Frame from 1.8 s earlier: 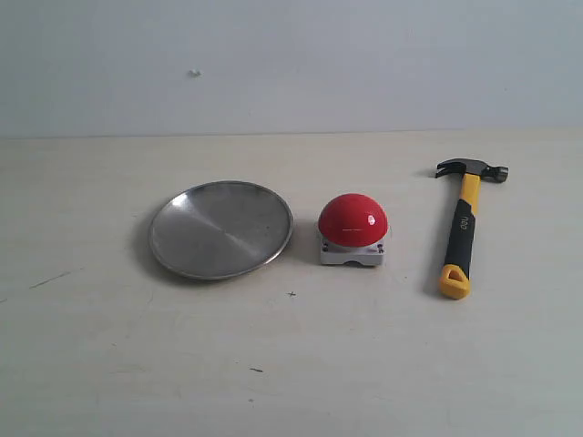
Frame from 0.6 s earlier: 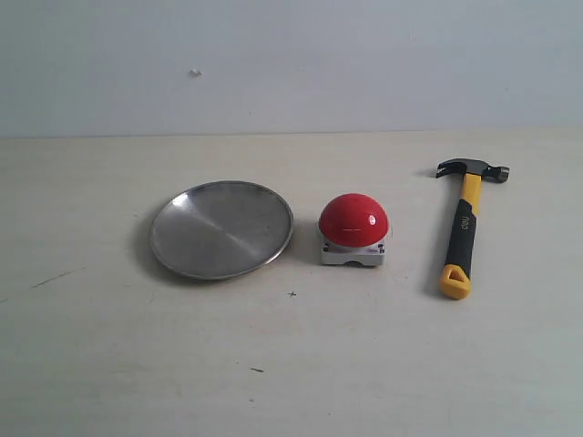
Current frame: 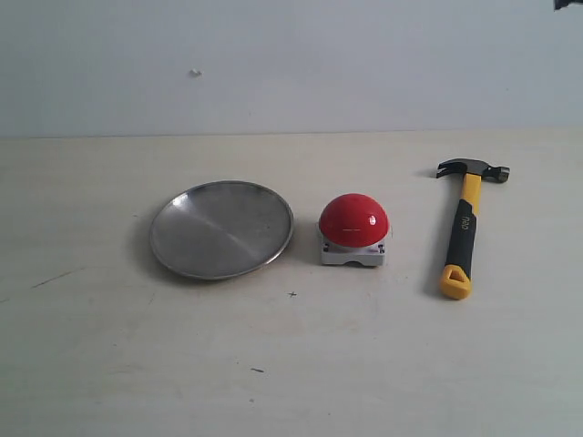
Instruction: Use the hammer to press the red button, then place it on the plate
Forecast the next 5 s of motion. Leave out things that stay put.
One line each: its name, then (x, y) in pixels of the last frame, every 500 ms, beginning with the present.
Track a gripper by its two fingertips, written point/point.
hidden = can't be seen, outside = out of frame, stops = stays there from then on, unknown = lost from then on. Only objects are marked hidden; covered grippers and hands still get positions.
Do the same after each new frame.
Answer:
yellow and black claw hammer: (465, 224) (465, 224) (465, 224) (465, 224) (465, 224) (465, 224) (465, 224) (474, 227) (483, 208) (456, 197) (420, 224)
robot's right gripper: outside (457, 155)/(487, 161) (460, 147)/(505, 157) (450, 171)/(494, 183) (446, 175)/(488, 187) (448, 179)/(491, 190) (451, 187)/(491, 196) (459, 189)/(481, 192) (457, 163)/(480, 163) (409, 130)/(433, 130) (391, 149)/(416, 153)

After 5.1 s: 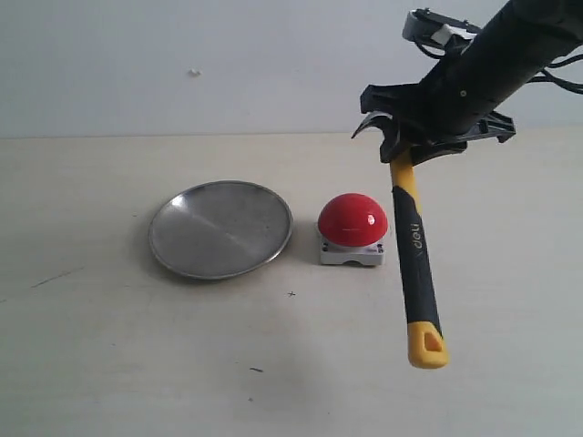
yellow and black claw hammer: (413, 231) (282, 230) (281, 216) (296, 198) (344, 169) (362, 151) (297, 152) (260, 157) (266, 165) (263, 154) (247, 173)
robot's left gripper: outside outside outside outside outside outside outside outside outside outside (87, 175)/(91, 178)
robot's right gripper: (377, 155)/(401, 160) (246, 142)/(270, 148) (270, 126)/(294, 134) (276, 119)/(301, 120) (313, 101)/(339, 96) (335, 89)/(361, 82) (287, 60)/(308, 74) (282, 73)/(300, 90) (283, 86)/(303, 100) (284, 77)/(304, 92) (279, 104)/(294, 121)

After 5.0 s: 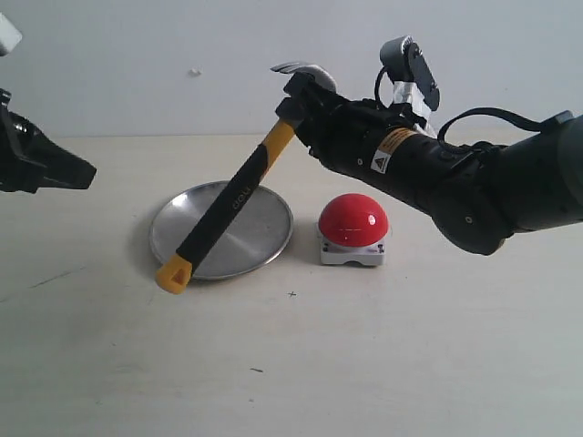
yellow and black claw hammer: (247, 173) (244, 157) (230, 173) (229, 170) (229, 173) (229, 173) (229, 174) (229, 174) (233, 174) (240, 178) (243, 178)
robot's left gripper: (87, 175)/(91, 178) (123, 197)/(143, 216) (137, 223)/(160, 250) (169, 240)/(192, 266) (176, 252)/(200, 276) (183, 242)/(209, 263) (192, 245)/(201, 255) (191, 246)/(200, 256) (193, 234)/(202, 245) (194, 230)/(203, 241) (192, 228)/(201, 239)
robot's right gripper: (279, 104)/(294, 121) (284, 89)/(297, 108) (267, 99)/(280, 118) (260, 90)/(273, 110) (258, 98)/(272, 117) (258, 98)/(272, 117) (258, 98)/(272, 117) (254, 101)/(270, 120) (253, 115)/(283, 145) (247, 142)/(285, 168) (251, 151)/(296, 169)

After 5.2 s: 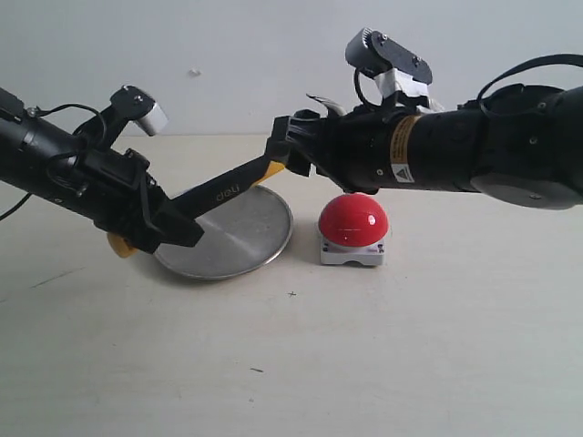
yellow and black claw hammer: (243, 177) (244, 161) (240, 151) (230, 168) (253, 180) (277, 193) (294, 206) (281, 219) (280, 228) (296, 185) (294, 168)
robot's left gripper: (193, 226)/(202, 237) (192, 212)/(201, 223) (187, 204)/(197, 214) (182, 223)/(193, 232) (230, 215)/(248, 222) (246, 220)/(267, 223) (261, 269)/(282, 277) (240, 282)/(260, 290) (238, 287)/(258, 297) (258, 248)/(278, 257) (257, 228)/(276, 237)
robot's right gripper: (266, 149)/(315, 166) (300, 166)/(354, 180) (419, 225)/(449, 223) (515, 286)/(515, 285) outside outside stops

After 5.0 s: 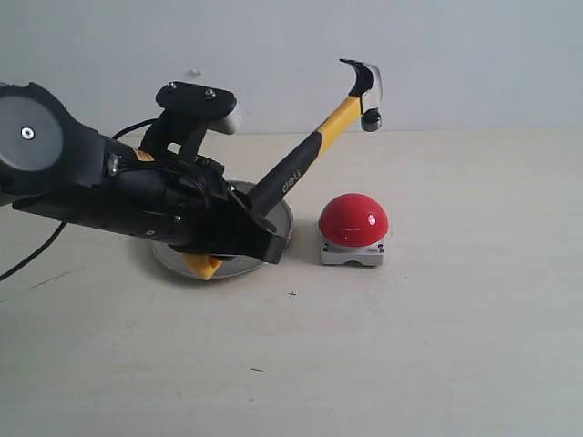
yellow and black claw hammer: (294, 168) (247, 171) (200, 175) (162, 165) (154, 123) (133, 165) (143, 182) (158, 196) (165, 198) (173, 198) (203, 193)
robot's left gripper: (257, 228)/(276, 237) (246, 289)/(264, 298) (200, 163)/(221, 169) (122, 248)/(142, 248) (158, 195)/(167, 189) (126, 223)/(133, 217) (137, 259)/(143, 252) (159, 253)/(164, 244) (162, 250)/(167, 239) (184, 246)/(192, 232) (206, 236)/(214, 223)

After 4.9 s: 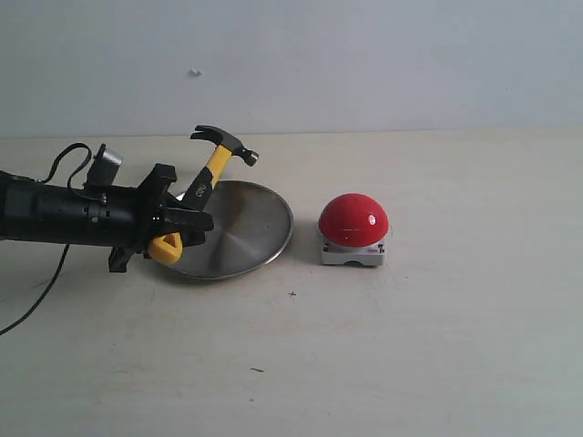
yellow and black claw hammer: (200, 190) (212, 206) (219, 209) (219, 213) (230, 214) (233, 222) (236, 231) stops
robot's left gripper: (206, 234)/(214, 221) (218, 251)/(227, 238) (223, 253)/(232, 240) (224, 260)/(235, 242) (230, 262)/(239, 244) (215, 287)/(235, 253) (140, 268)/(145, 254) (33, 79)/(33, 79) outside outside outside

